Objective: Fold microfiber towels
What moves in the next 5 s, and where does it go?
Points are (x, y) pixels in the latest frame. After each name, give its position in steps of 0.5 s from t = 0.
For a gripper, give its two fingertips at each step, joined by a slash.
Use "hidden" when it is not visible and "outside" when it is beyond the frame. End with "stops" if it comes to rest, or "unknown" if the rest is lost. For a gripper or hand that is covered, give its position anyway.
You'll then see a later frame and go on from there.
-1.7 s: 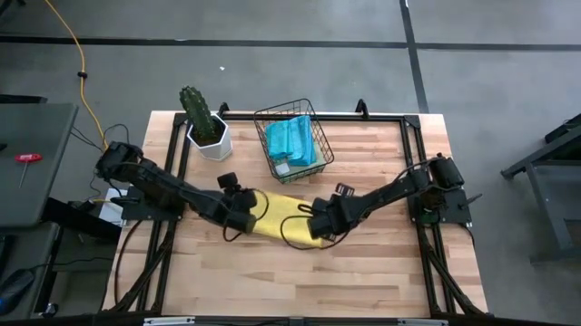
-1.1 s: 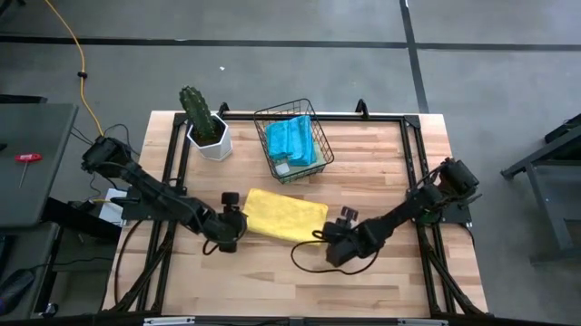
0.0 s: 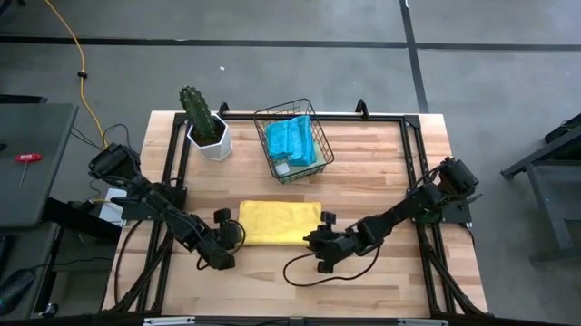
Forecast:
robot's right gripper: (307, 247)/(308, 238) (306, 237)/(307, 231) (317, 239)/(317, 238) (321, 242)/(321, 241) (321, 242)/(321, 241) (322, 244)/(322, 243) (326, 242)/(326, 241) (326, 242)/(326, 241) (325, 242)/(326, 241) (328, 242)/(329, 241) (331, 243)/(331, 241)

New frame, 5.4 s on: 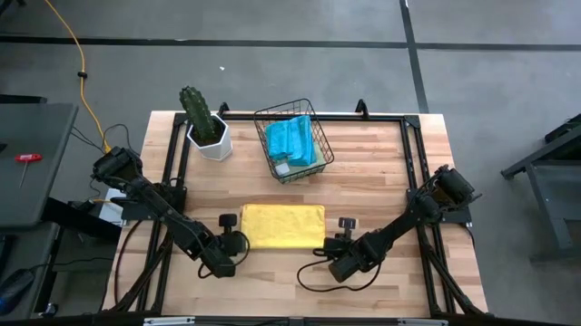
yellow microfiber towel: (282, 226) (282, 226) (282, 226) (281, 227) (281, 228) (282, 229) (282, 229) (281, 232) (281, 236) (281, 242) (281, 249)
robot's left gripper: (244, 244)/(244, 244) (241, 251)/(241, 254) (242, 244)/(242, 252) (242, 247)/(241, 250) (241, 247)/(241, 247) (241, 248)/(241, 248) (241, 248)/(241, 248) (235, 260)/(235, 260) (236, 258)/(236, 258) (239, 239)/(239, 239) (230, 272)/(230, 272)
robot's right gripper: (331, 243)/(331, 242) (330, 242)/(330, 241) (330, 242)/(330, 241) (333, 243)/(333, 242) (319, 252)/(319, 251) (322, 253)/(322, 242) (321, 251)/(322, 244) (322, 260)/(322, 260) (320, 258)/(320, 258) (323, 243)/(323, 243) (326, 277)/(326, 277)

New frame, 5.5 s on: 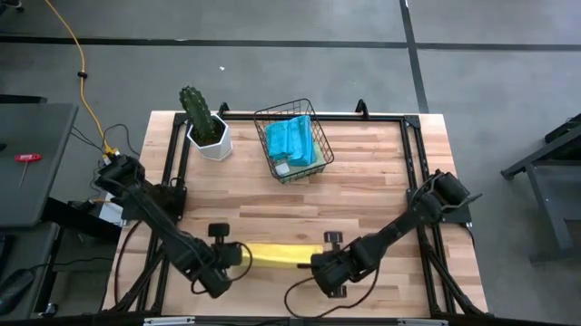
yellow microfiber towel: (281, 255) (279, 253) (278, 251) (278, 249) (277, 248) (277, 246) (277, 246) (277, 246) (278, 245) (293, 241) (314, 228)
robot's left gripper: (230, 257)/(230, 257) (234, 238)/(234, 238) (240, 240)/(240, 240) (237, 235)/(238, 237) (228, 219)/(229, 228) (228, 241)/(228, 247) (221, 250)/(221, 251) (223, 249)/(223, 249) (226, 250)/(226, 250) (226, 251)/(226, 251) (249, 248)/(249, 248)
robot's right gripper: (324, 268)/(324, 268) (324, 248)/(324, 248) (324, 247)/(324, 247) (321, 245)/(322, 237) (331, 232)/(333, 219) (341, 246)/(347, 235) (319, 245)/(327, 240) (310, 250)/(319, 246) (313, 248)/(318, 244) (331, 236)/(332, 236) (352, 222)/(352, 222)

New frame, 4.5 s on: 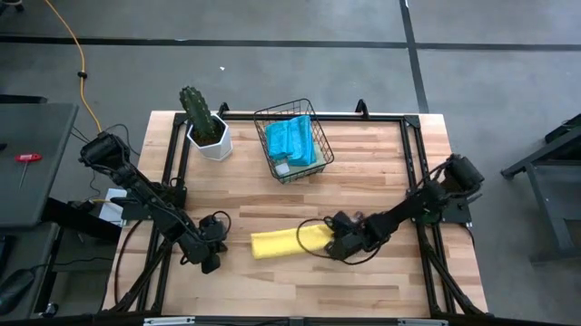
yellow microfiber towel: (293, 241) (314, 228) (313, 228) (311, 228) (303, 229) (295, 229) (292, 230) (291, 230) (289, 232) stops
robot's left gripper: (226, 251)/(226, 251) (249, 248)/(249, 248) (273, 230)/(273, 230) (279, 239)/(279, 239) (278, 238)/(278, 238) (278, 238)/(278, 238) (278, 238)/(278, 238) (278, 238)/(278, 238) (276, 238)/(276, 238) (272, 233)/(272, 233) (275, 226)/(275, 226)
robot's right gripper: (331, 236)/(332, 236) (352, 222)/(352, 222) (352, 225)/(352, 225) (342, 225)/(342, 225) (317, 224)/(317, 224) (307, 226)/(307, 226) (292, 233)/(292, 233) (287, 232)/(288, 230) (282, 237)/(285, 225) (287, 235)/(290, 223) (290, 235)/(293, 223)

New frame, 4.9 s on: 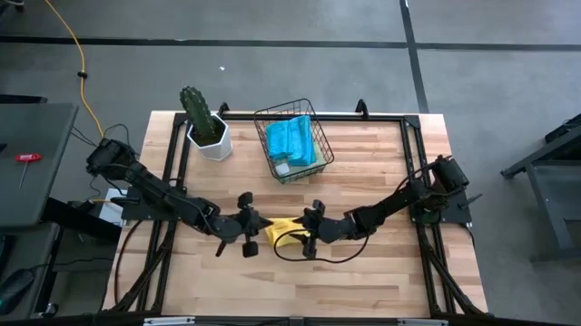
robot's left gripper: (272, 224)/(272, 224) (284, 237)/(284, 237) (278, 230)/(278, 230) stops
robot's right gripper: (289, 235)/(292, 223) (293, 236)/(296, 224) (297, 237)/(300, 225) (296, 237)/(299, 226) (296, 237)/(299, 226) (296, 237)/(299, 226) (295, 237)/(299, 226) (291, 236)/(294, 225) (307, 231)/(314, 223) (310, 230)/(318, 225) (303, 228)/(312, 224)

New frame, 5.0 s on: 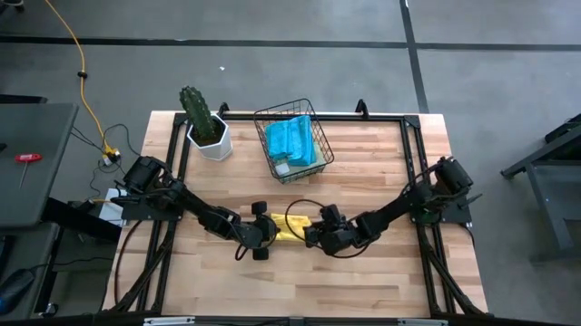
yellow microfiber towel: (290, 227) (290, 227) (290, 227) (291, 227) (292, 218) (294, 204) (295, 189) (294, 174) (291, 160) (289, 162) (287, 164)
robot's left gripper: (279, 230)/(279, 230) (279, 230)/(279, 230) (279, 230)/(279, 230) (279, 230)/(279, 230) (272, 245)/(272, 245) (230, 255)/(230, 255) (226, 247)/(226, 247) stops
robot's right gripper: (303, 228)/(312, 224) (302, 232)/(310, 229) (300, 232)/(308, 229) (306, 228)/(307, 227) (314, 225)/(314, 225) (304, 222)/(304, 222) (300, 192)/(300, 192) (292, 156)/(292, 156) (293, 139)/(293, 139) (288, 150)/(288, 150) (284, 144)/(284, 143)

